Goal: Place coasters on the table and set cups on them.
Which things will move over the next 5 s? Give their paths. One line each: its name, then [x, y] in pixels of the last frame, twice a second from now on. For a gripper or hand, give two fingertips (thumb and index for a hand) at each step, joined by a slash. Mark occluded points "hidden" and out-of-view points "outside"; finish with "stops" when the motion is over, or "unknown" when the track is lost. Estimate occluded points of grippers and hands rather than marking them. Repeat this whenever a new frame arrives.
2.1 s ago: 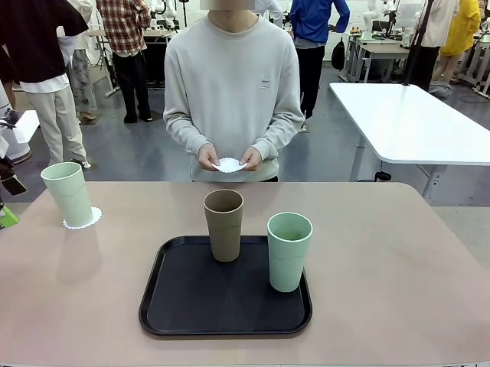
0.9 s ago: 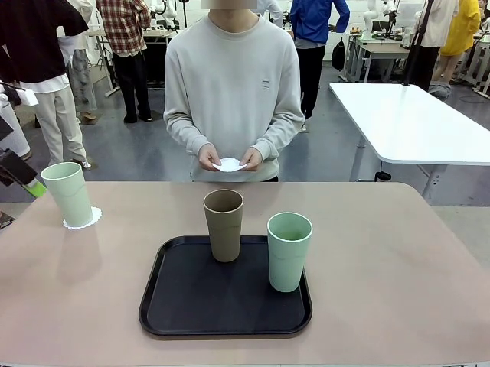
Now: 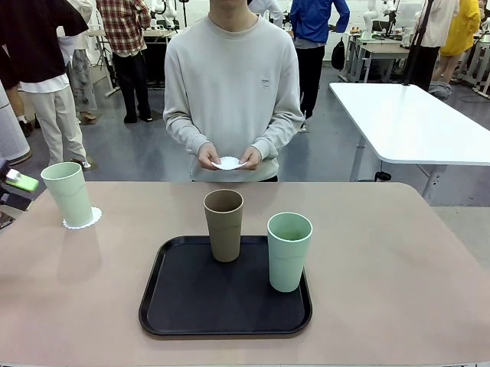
white paper coaster: [229, 164] [229, 164] [229, 164] [245, 167] [290, 182] [365, 210] [378, 215] stops
white paper coaster: [228, 163] [228, 163] [228, 164] [228, 162] [229, 160] [231, 157] [231, 156] [225, 156] [216, 157] stops
hand on the left: [220, 162]/[220, 167] [219, 163]/[220, 167] [219, 163]/[220, 167] [219, 160]/[224, 166] [219, 157]/[228, 164] [220, 154]/[230, 162] [219, 153]/[230, 161] [215, 154]/[223, 160] [206, 156]/[212, 162] stops
hand on the right: [240, 161]/[240, 167] [239, 162]/[240, 167] [239, 162]/[240, 168] [256, 164]/[252, 170] [297, 175]/[289, 181] [362, 201]/[350, 203] [342, 189]/[332, 193] [267, 160]/[262, 168] [222, 156]/[217, 162] [218, 157]/[213, 163] [219, 158]/[215, 164]
robot's left gripper: [38, 192]/[31, 207] outside outside stops
robot's right gripper: outside outside outside outside outside outside outside outside outside [488, 224]/[478, 208] [422, 184]/[413, 188]

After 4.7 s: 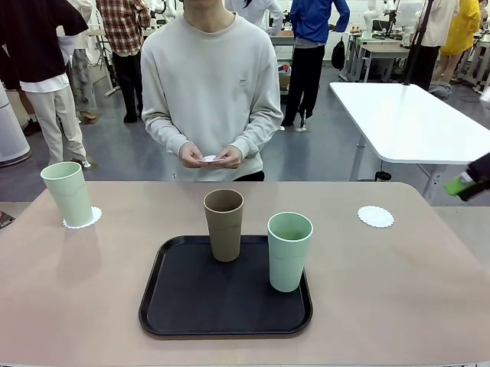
white paper coaster: [211, 159] [215, 159] [224, 158] [226, 158] [227, 157] [228, 156] [227, 156] [225, 157] stops
hand on the left: [202, 158]/[208, 164] [207, 159]/[212, 164] [218, 158]/[221, 162] [220, 158]/[223, 162] [221, 157]/[225, 162] [223, 155]/[226, 160] [222, 155]/[226, 160] [220, 156]/[224, 161] [218, 158]/[221, 162] stops
hand on the right: [217, 158]/[211, 164] [220, 158]/[217, 164] [228, 157]/[226, 161] [230, 157]/[227, 162] stops
robot's right gripper: [463, 200]/[450, 192] [397, 198]/[394, 207] [383, 223]/[387, 244] [384, 223]/[388, 243] [362, 210]/[372, 231] [353, 211]/[366, 238] [353, 211]/[363, 238] [351, 202]/[359, 229] [345, 209]/[353, 234] [338, 229]/[351, 258] [339, 229]/[352, 258]

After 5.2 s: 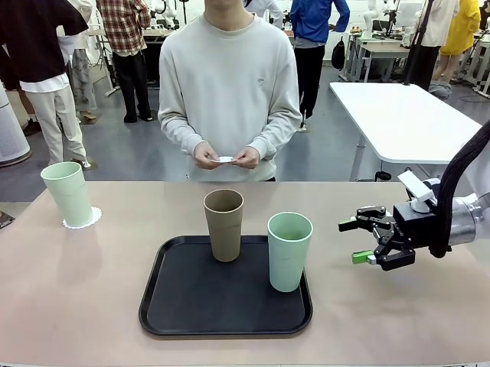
robot's right gripper: [339, 229]/[352, 258] [338, 241]/[358, 272] [335, 246]/[355, 277] [326, 230]/[346, 261] [323, 238]/[341, 268] [320, 246]/[334, 273] [313, 245]/[326, 271] [303, 241]/[316, 268] [294, 242]/[306, 269] [280, 243]/[293, 270] [273, 245]/[286, 271]

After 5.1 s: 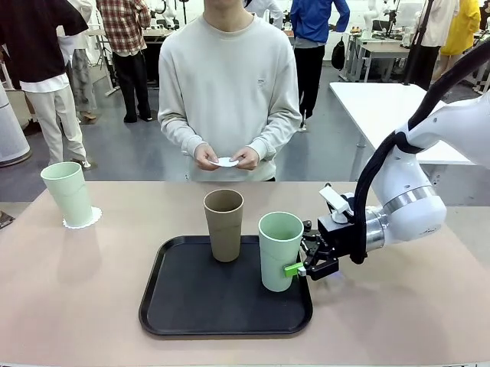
light green cup: [279, 251] [279, 251] [281, 238] [297, 182] [318, 164] [339, 147] [420, 124] [422, 126] [422, 128] [408, 149] [405, 167]
robot's right gripper: [271, 245]/[284, 272] [265, 253]/[273, 269] [266, 244]/[277, 267] [281, 177]/[290, 195] [285, 163]/[293, 179] [331, 147]/[336, 162] [407, 126]/[407, 137] [411, 129]/[409, 139] [409, 130]/[408, 141] [393, 154]/[397, 165] [394, 169]/[398, 181]

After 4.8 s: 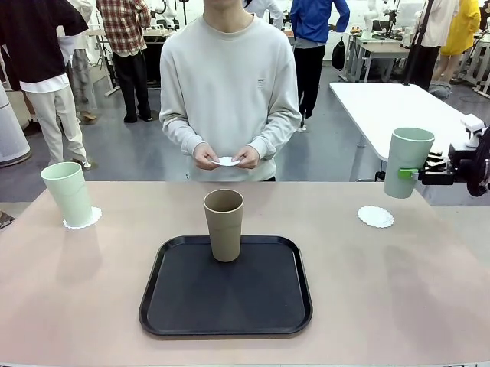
light green cup: [407, 162] [403, 174] [403, 175] [397, 181] [392, 186] [385, 189] [381, 188] [381, 189] [383, 189] stops
robot's right gripper: [396, 162]/[399, 173] [391, 174]/[396, 186] [391, 174]/[396, 186] [379, 188]/[385, 199] [380, 188]/[386, 200] [374, 187]/[380, 199] [370, 187]/[375, 199] [371, 188]/[376, 200] [374, 188]/[379, 201] [380, 191]/[386, 205] [388, 190]/[394, 204]

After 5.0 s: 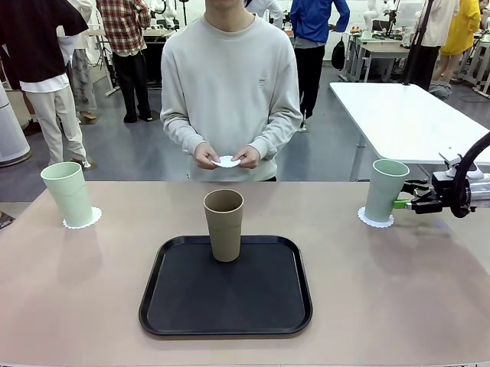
robot's right gripper: [388, 190]/[394, 204] [409, 190]/[412, 203] [432, 194]/[423, 202] [436, 182]/[417, 190] [438, 181]/[412, 192] [441, 181]/[415, 191] [439, 180]/[414, 191] [448, 181]/[421, 187] outside outside outside

